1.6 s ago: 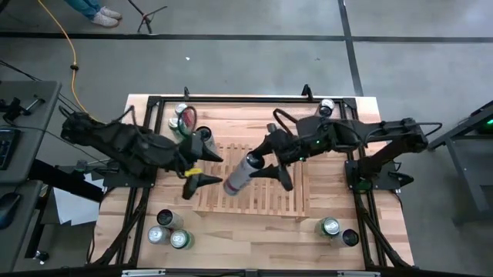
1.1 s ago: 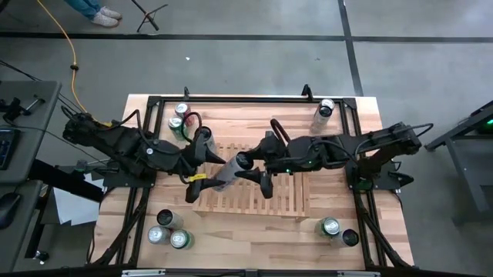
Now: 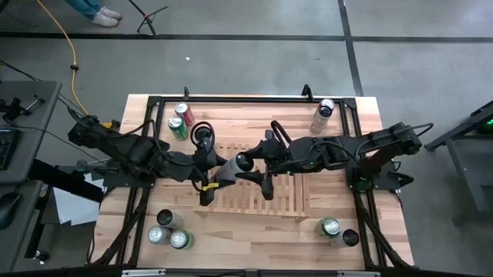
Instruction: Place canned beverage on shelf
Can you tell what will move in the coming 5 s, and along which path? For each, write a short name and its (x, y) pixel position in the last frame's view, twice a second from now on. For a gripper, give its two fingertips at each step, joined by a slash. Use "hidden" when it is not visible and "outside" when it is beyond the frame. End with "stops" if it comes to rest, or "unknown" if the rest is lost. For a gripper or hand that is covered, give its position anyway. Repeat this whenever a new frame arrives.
tall silver can with black lid: (233, 171) (213, 173) (196, 173) (197, 171) (198, 174) (198, 166) (205, 162) stops
robot's left gripper: (233, 166)/(235, 180) (214, 158)/(216, 172) (200, 173)/(198, 187) (202, 166)/(199, 181) (203, 173)/(199, 187) (203, 161)/(201, 175) (209, 157)/(208, 171) stops
robot's right gripper: (235, 169)/(237, 154) (244, 155)/(247, 132) (251, 146)/(256, 124) (252, 148)/(256, 126) (252, 149)/(256, 128) (252, 149)/(256, 129) (238, 159)/(243, 140) (208, 163)/(210, 155) (210, 146)/(210, 146) (202, 156)/(202, 156) (202, 154)/(202, 154)

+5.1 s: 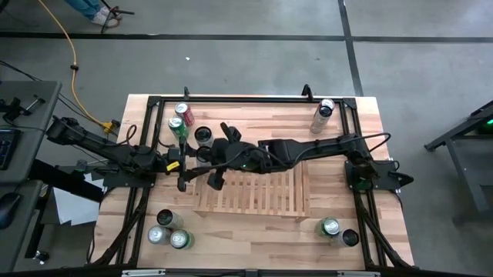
robot's left gripper: (209, 156)/(209, 170) (209, 155)/(209, 171) (209, 153)/(209, 173) (208, 157)/(205, 180) (205, 157)/(201, 179) (198, 150)/(195, 173) (187, 140)/(185, 164) (178, 130)/(172, 151) (178, 131)/(173, 152) (173, 126)/(164, 148) (181, 136)/(179, 144)
robot's right gripper: (202, 154)/(202, 154) (201, 155)/(201, 155) (201, 155)/(201, 155) (201, 155)/(201, 155) (201, 155)/(201, 155) (201, 155)/(201, 155) (201, 155)/(201, 155) (199, 154)/(199, 154) (197, 150)/(197, 150) (211, 134)/(211, 134) (254, 132)/(254, 132)

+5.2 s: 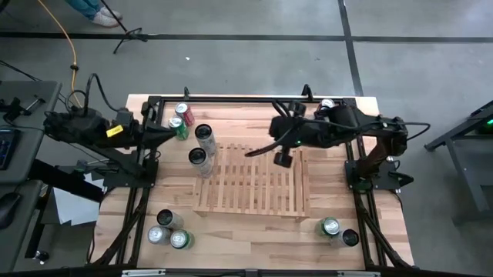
tall silver can with black lid: (320, 120) (320, 120) (320, 120) (320, 120) (320, 120) (320, 120) (312, 115) (298, 108) (285, 100) (264, 121) (241, 150)
robot's left gripper: (178, 132)/(178, 133) (181, 121)/(181, 121) (178, 114)/(178, 114) (149, 105)/(149, 105) (153, 112)/(153, 112) (163, 113)/(163, 113) (163, 112)/(163, 112) (163, 111)/(163, 111) (162, 109)/(162, 109) (161, 107)/(161, 108) (165, 108)/(165, 110)
robot's right gripper: (271, 133)/(271, 133) (305, 132)/(305, 132) (313, 125)/(313, 125) (304, 110)/(309, 110) (312, 106)/(330, 106) (318, 102)/(336, 106) (313, 110)/(331, 113) (311, 111)/(323, 111) (291, 86)/(300, 81) (245, 128)/(250, 116) (238, 149)/(242, 136)

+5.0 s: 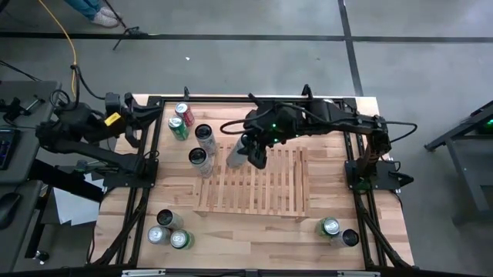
tall silver can with black lid: (241, 150) (243, 148) (248, 145) (245, 141) (243, 136) (236, 142) (227, 155) (231, 156) (236, 151) (241, 144) (252, 149)
robot's left gripper: (165, 108)/(165, 110) (199, 108)/(203, 126) (235, 127)/(236, 146) (246, 140)/(244, 158) (245, 139)/(245, 151) (222, 149)/(216, 158) (227, 160)/(220, 167) (230, 161)/(223, 168) (231, 161)/(224, 168) (233, 143)/(221, 154) (205, 101)/(191, 122)
robot's right gripper: (238, 149)/(242, 136) (240, 148)/(243, 135) (247, 145)/(249, 131) (246, 142)/(248, 127) (246, 141)/(248, 126) (251, 141)/(251, 117) (245, 152)/(240, 126) (243, 166)/(234, 140) (240, 160)/(235, 143) (253, 152)/(251, 136) (247, 153)/(248, 139)

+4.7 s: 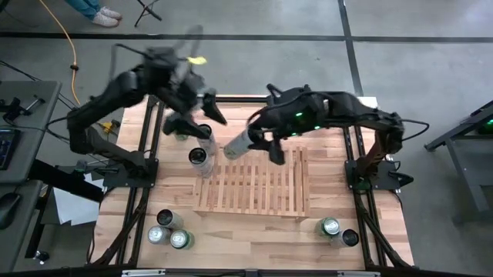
tall silver can with black lid: (243, 142) (258, 155) (267, 163) (266, 164) (266, 164) (266, 165) (266, 165) (266, 165) (266, 165) (260, 157) (241, 130)
robot's left gripper: (226, 125)/(210, 138) (201, 95)/(189, 117) (216, 101)/(205, 123) (225, 112)/(214, 133) (225, 116)/(213, 137) (239, 117)/(233, 139) (271, 147)/(266, 168) (271, 146)/(268, 167) (270, 148)/(267, 168) (263, 141)/(262, 155) (241, 116)/(243, 130)
robot's right gripper: (247, 145)/(247, 129) (252, 156)/(254, 142) (265, 163)/(268, 150) (262, 166)/(267, 147) (256, 161)/(260, 141) (270, 134)/(277, 113) (287, 114)/(299, 96) (288, 114)/(298, 96) (287, 114)/(298, 96) (287, 114)/(298, 96) (284, 117)/(295, 99)

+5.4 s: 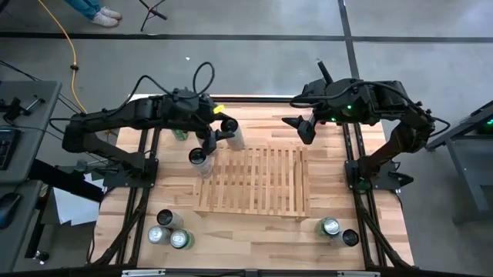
robot's left gripper: (231, 120)/(234, 133) (231, 125)/(233, 138) (230, 124)/(232, 141) (231, 123)/(233, 140) (229, 120)/(231, 138) (191, 89)/(191, 109) (167, 114)/(170, 126) (169, 155)/(171, 167) (153, 194)/(164, 203) (152, 207)/(168, 212) (157, 211)/(173, 216)
robot's right gripper: (283, 119)/(293, 100) (283, 119)/(293, 100) (283, 119)/(293, 100) (283, 118)/(293, 100) (283, 118)/(293, 99) (283, 116)/(294, 97) (283, 116)/(294, 97) (285, 116)/(296, 97) (287, 111)/(300, 92) (286, 111)/(300, 94) (286, 116)/(300, 102)

